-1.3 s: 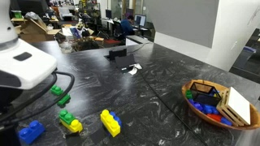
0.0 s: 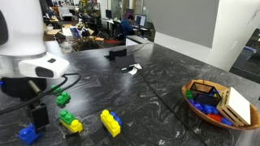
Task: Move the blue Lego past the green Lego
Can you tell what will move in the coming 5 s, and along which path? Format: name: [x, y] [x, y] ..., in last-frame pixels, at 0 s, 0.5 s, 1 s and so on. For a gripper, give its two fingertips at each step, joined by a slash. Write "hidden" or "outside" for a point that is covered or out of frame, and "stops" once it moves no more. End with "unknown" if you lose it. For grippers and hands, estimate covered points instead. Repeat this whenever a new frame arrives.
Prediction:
gripper: [41, 131]/[30, 113] [43, 130]/[33, 112] [47, 123]/[37, 107] [43, 122]/[39, 106] [43, 123]/[39, 107] [37, 127]/[32, 111] [31, 126]/[24, 112] [37, 129]/[29, 116] [35, 134]/[26, 121] [35, 136]/[25, 123] [33, 134]/[29, 128]

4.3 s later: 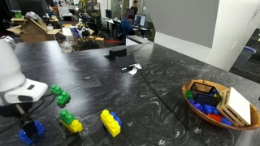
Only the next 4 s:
blue Lego block: [32, 132] [32, 131] [32, 128] [33, 111] [58, 93] [89, 86] [98, 90] [94, 93] [91, 97]
gripper: [35, 136]/[25, 123] [34, 135]/[28, 127] [33, 131]/[30, 126] [32, 113]/[29, 109] [62, 91]/[59, 87] [93, 87]/[91, 83] [98, 92]/[99, 88] [92, 98]/[95, 95] [86, 96]/[95, 90]

